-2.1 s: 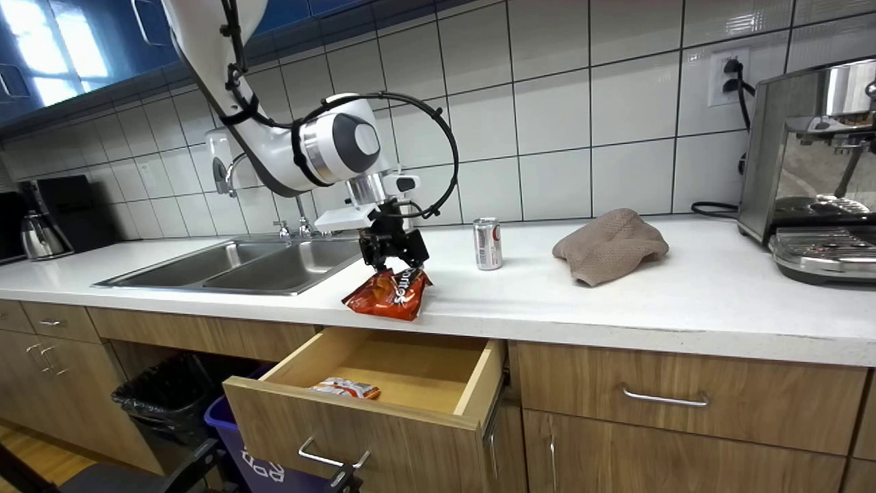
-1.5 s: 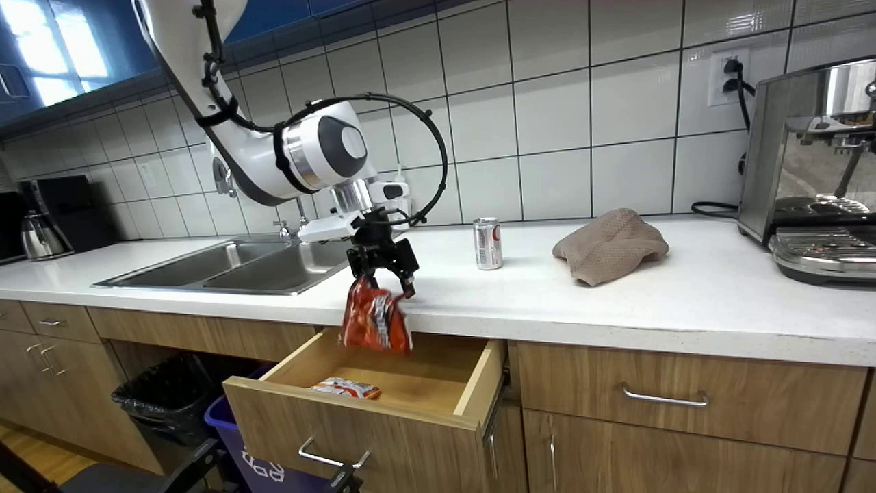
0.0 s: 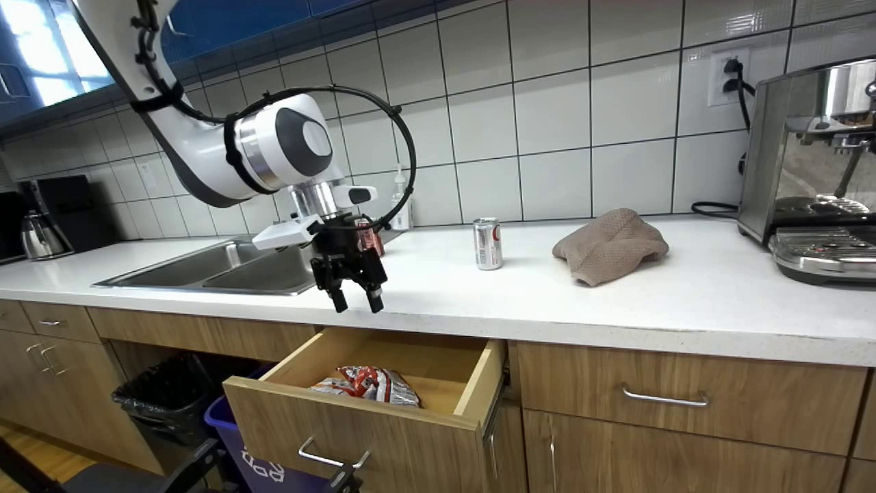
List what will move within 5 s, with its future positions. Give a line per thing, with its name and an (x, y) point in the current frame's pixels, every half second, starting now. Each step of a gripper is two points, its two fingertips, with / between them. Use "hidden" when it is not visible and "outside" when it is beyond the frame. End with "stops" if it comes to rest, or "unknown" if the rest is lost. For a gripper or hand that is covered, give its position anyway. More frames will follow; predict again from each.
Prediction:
gripper: (378, 310)/(343, 311) (361, 323)/(325, 325) (345, 339)/(307, 343) (329, 354)/(291, 356) (323, 370)/(279, 369) (315, 386)/(268, 387) (310, 398)/(261, 398) (314, 404)/(263, 406) (321, 409)/(269, 413) (336, 406)/(288, 411) (342, 403)/(295, 407)

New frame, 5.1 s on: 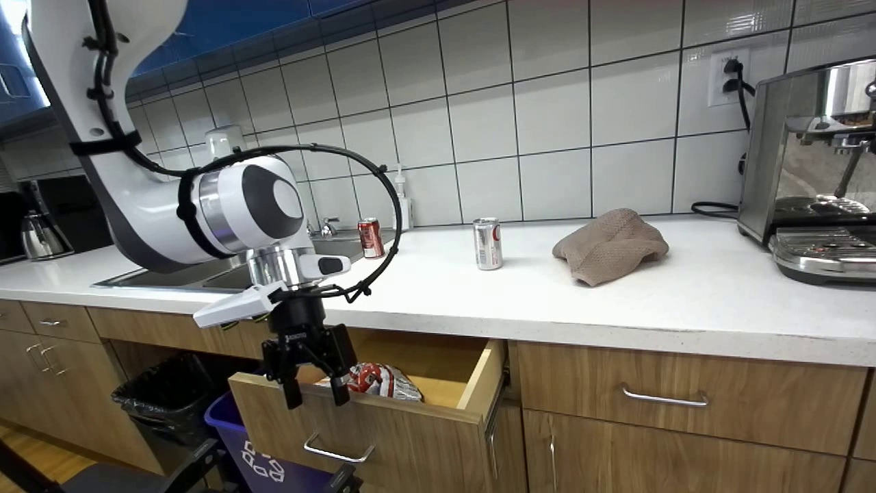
red chip bag: (375, 385) (380, 378) (385, 372) (390, 367) (394, 363) (398, 359) hidden hidden hidden hidden hidden
wooden drawer with metal handle: (375, 407) (380, 401) (384, 395) (387, 391) (391, 387) (394, 384) (398, 380) (401, 376) (405, 373) (408, 370) (410, 368)
gripper: (343, 402)/(297, 406) (355, 389)/(310, 397) (366, 380)/(321, 389) (378, 372)/(334, 384) (383, 371)/(341, 383) (385, 370)/(346, 381) (390, 367)/(352, 377) (396, 361)/(359, 370) (402, 355)/(366, 364) (406, 350)/(371, 359) (408, 347)/(374, 356)

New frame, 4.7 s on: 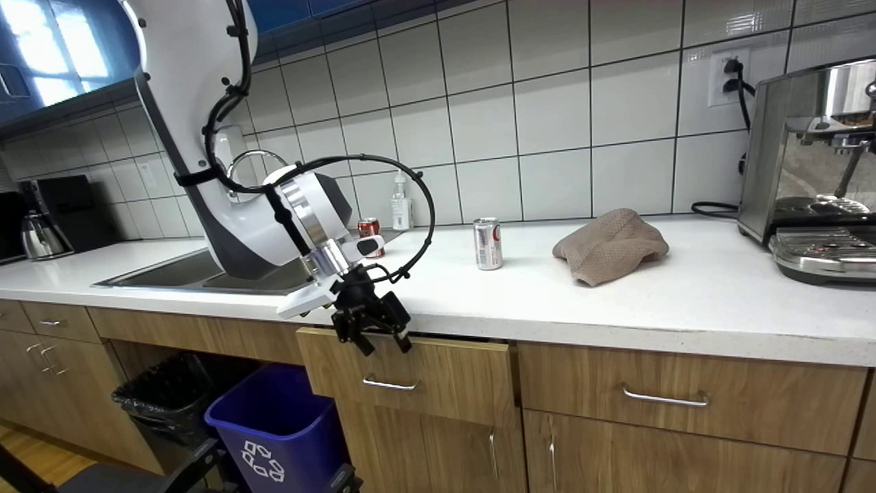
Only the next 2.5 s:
gripper: (407, 349)/(372, 358) (410, 346)/(376, 354) (410, 345)/(376, 353) (407, 345)/(373, 352) (398, 332)/(363, 340) (390, 307)/(355, 315)

